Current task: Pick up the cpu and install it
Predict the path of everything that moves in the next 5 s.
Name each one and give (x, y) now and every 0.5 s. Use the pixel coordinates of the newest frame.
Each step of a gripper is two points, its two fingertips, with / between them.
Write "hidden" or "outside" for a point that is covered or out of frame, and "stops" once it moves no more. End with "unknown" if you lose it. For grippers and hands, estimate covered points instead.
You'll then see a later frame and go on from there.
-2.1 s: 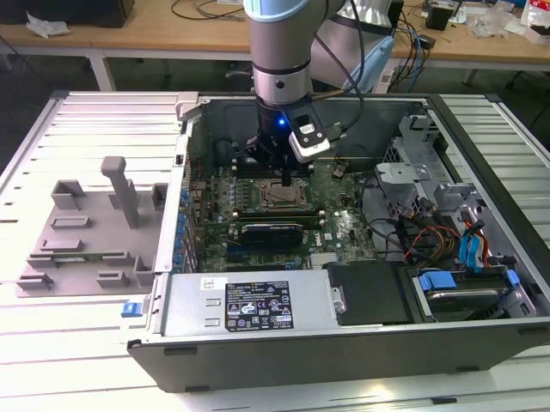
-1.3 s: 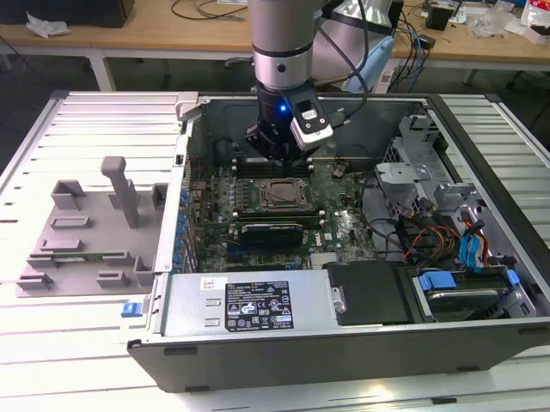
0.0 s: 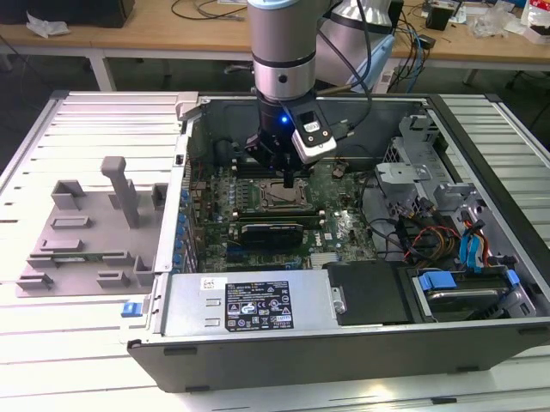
gripper: (290, 186)/(290, 186) (290, 186)/(290, 186) (290, 187)/(290, 187) (290, 188)/(290, 188) (291, 189)/(290, 189) (291, 190)/(290, 190) (291, 192)/(290, 192) (290, 194)/(290, 194) (284, 198)/(284, 198) (278, 200)/(278, 200) (278, 201)/(278, 201)

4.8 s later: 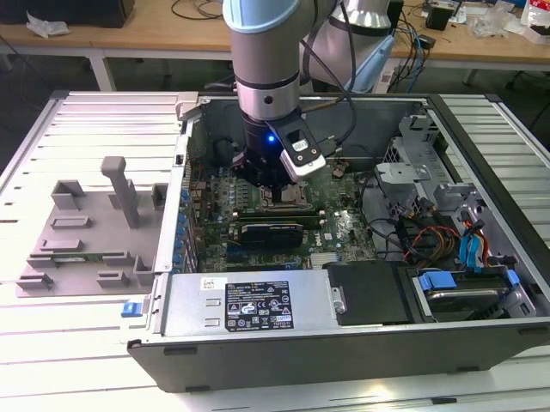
gripper: (278, 200)/(278, 200) (278, 202)/(277, 202) (275, 207)/(274, 207) (271, 208)/(271, 208) (269, 208)/(268, 208) stops

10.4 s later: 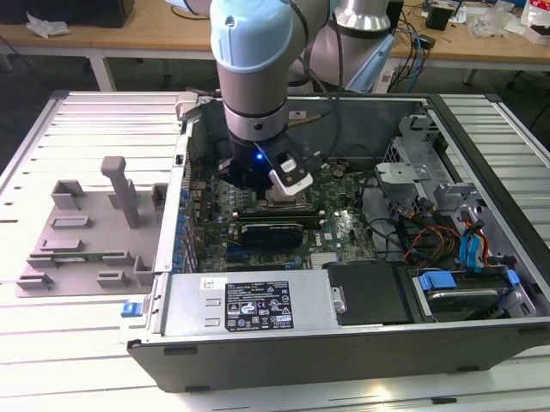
gripper: (263, 197)/(263, 197) (277, 197)/(277, 197) (278, 196)/(278, 196) (278, 193)/(278, 193) (278, 191)/(278, 191) (278, 190)/(278, 190) (278, 190)/(278, 190) (278, 189)/(278, 189) (284, 188)/(284, 188) stops

